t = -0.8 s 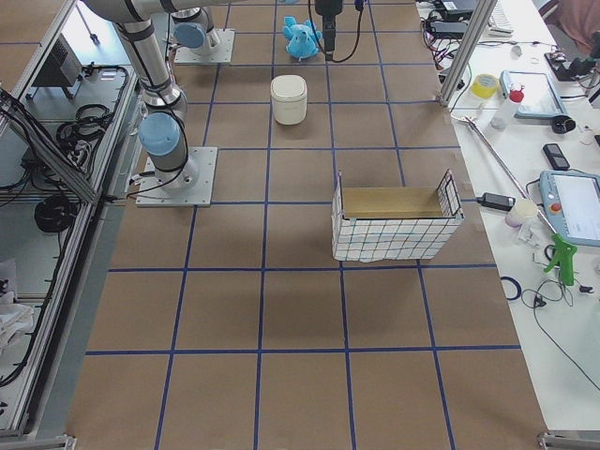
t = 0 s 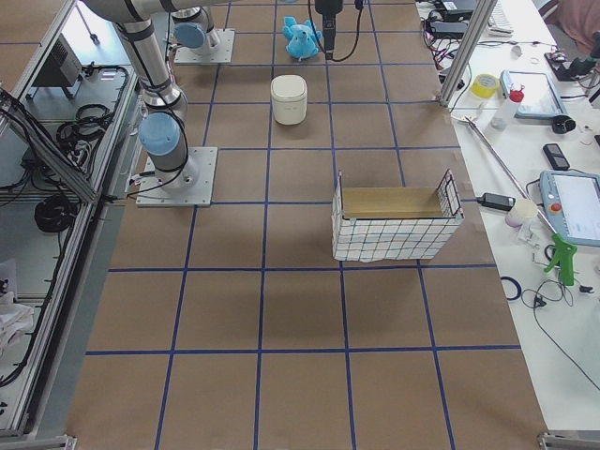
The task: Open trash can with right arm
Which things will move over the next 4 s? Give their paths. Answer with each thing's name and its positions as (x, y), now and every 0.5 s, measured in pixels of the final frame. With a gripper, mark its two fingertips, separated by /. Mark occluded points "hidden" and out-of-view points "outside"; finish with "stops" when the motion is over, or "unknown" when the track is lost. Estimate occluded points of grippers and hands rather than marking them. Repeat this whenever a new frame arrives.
black robot gripper: (328, 59)/(330, 59) (323, 57)/(325, 57) (319, 55)/(321, 55) (314, 54)/(316, 54) (303, 70)/(305, 70) (291, 85)/(294, 85) (289, 86)/(291, 86) (293, 72)/(296, 72) (304, 50)/(307, 50)

